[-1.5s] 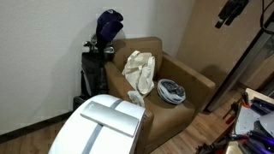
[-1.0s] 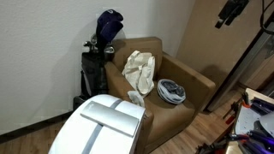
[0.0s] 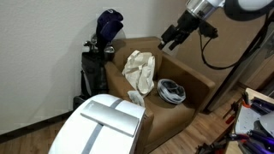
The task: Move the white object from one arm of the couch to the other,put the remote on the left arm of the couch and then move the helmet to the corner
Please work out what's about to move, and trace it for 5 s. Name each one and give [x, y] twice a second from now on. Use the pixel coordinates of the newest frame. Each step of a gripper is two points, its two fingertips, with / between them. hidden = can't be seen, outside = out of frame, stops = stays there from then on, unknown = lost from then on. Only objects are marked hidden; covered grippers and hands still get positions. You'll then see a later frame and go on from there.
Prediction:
white glove: [137, 101] [137, 101] [137, 101] [137, 101] [137, 101] [137, 101] [136, 101] [137, 99] [143, 91] [156, 75] [169, 60]
gripper: [170, 49]/[160, 48] [153, 61]/[141, 63] [153, 70]/[141, 72] [148, 84]/[135, 87] [147, 92]/[135, 95] [142, 96]/[130, 97] [137, 98]/[130, 99] [132, 96]/[130, 96] [138, 86]/[137, 86] [160, 66]/[158, 66] [165, 58]/[164, 58]

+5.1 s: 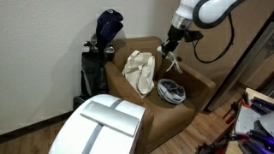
white glove: [171, 58] [171, 55] [172, 55] [176, 56] [182, 54] [191, 56] [196, 59] [196, 60] [197, 62] [195, 65] [195, 66]
gripper: [164, 57]/[163, 58] [165, 51]/[164, 52] [168, 56]/[167, 56] [170, 56]/[169, 56] [177, 54]/[176, 54] [187, 55]/[186, 55] [193, 58]/[192, 59] [193, 59]/[192, 59] [193, 61]/[193, 62] [192, 65]/[191, 65] [192, 65]/[191, 66]

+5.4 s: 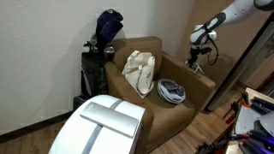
white glove: [195, 67] [194, 67] [191, 69] stops
gripper: [191, 67]/[191, 67] [191, 67]/[190, 67] [192, 64]/[189, 66] [193, 57]/[187, 59] [191, 51]/[183, 52] [185, 51]/[177, 54] [187, 47]/[178, 49] [184, 51]/[175, 53] [182, 54]/[172, 57] [179, 53]/[168, 58] [178, 52]/[168, 58]

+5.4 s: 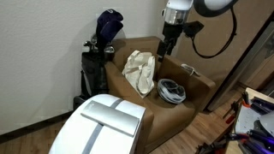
gripper: [168, 55]/[160, 61] [163, 49]/[158, 57] [161, 47]/[156, 55] [164, 58]/[155, 68] [156, 70]/[147, 89] [150, 61]/[138, 84] [147, 61]/[135, 85] [135, 75]/[127, 104] [120, 76]/[101, 116] [118, 91]/[89, 129] [112, 105]/[91, 133]

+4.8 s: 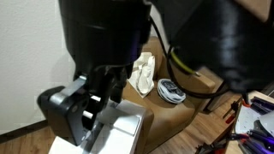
silver remote control: [110, 118] [109, 117] [107, 112] [107, 77] [108, 50] [121, 52] [135, 68] [139, 77] [141, 77] [142, 82] [141, 92]
gripper: [115, 101]/[89, 136] [105, 107]/[92, 123] [104, 105]/[92, 120] [99, 71]/[85, 82] [107, 44]/[96, 49] [120, 46]/[113, 49] [136, 65]/[131, 69] [137, 75]/[133, 78] [139, 71]/[134, 73] [142, 79]/[138, 81] [142, 90]/[137, 91]

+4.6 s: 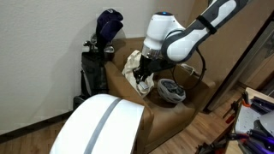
silver remote control: [143, 84] [141, 94] [138, 98] stops
gripper: [142, 82]/[138, 83] [141, 91]/[137, 93] [138, 97]/[133, 98] [137, 98]/[133, 99] [139, 96]/[131, 99] [138, 86]/[125, 90] [149, 65]/[137, 68] [165, 65]/[155, 69] [168, 68]/[159, 72] [171, 72]/[163, 75] [174, 78]/[167, 81]

